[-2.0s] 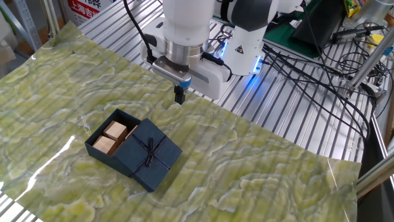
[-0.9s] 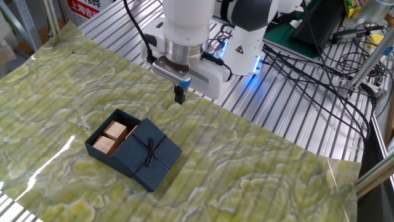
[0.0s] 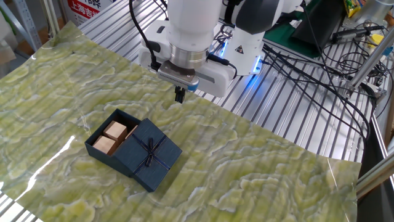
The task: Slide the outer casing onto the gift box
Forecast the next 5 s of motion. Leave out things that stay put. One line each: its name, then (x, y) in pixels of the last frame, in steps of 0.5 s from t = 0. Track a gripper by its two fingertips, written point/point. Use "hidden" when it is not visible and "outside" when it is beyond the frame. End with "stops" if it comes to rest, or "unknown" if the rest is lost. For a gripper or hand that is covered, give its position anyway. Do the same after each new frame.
gripper: (179, 101)/(179, 101) (179, 100)/(179, 100) (179, 101)/(179, 101) (179, 103)/(179, 103) (178, 104)/(178, 104) (178, 105)/(178, 105) (179, 105)/(179, 105) (179, 105)/(179, 105) (178, 105)/(178, 105) (178, 113)/(178, 113) (178, 117)/(178, 117)

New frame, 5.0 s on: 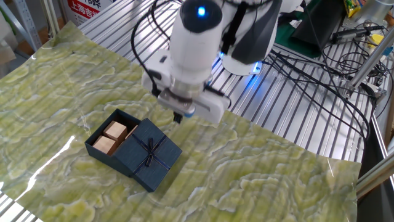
gripper: (178, 116)/(178, 116) (175, 138)/(175, 138) (176, 144)/(176, 144) (178, 159)/(178, 159) (180, 169)/(180, 169) (178, 177)/(178, 177) (176, 178)/(176, 178) (172, 178)/(172, 178) (171, 177)/(171, 177) (173, 173)/(173, 173) (171, 173)/(171, 173)

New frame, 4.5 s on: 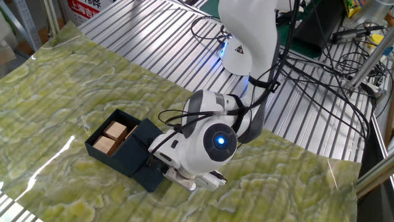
dark blue gift box lid with ribbon: (148, 154) (148, 154) (147, 154) (147, 154) (147, 154) (147, 154) (147, 153) (146, 153) (143, 151) (138, 148) (135, 145)
gripper: (173, 173)/(173, 173) (171, 173)/(171, 173) (171, 172)/(171, 172) (167, 168)/(167, 168) (173, 170)/(173, 170) (172, 174)/(172, 174) (170, 175)/(170, 175) (167, 175)/(167, 175) (165, 173)/(165, 173) (160, 171)/(160, 171) (158, 168)/(158, 168)

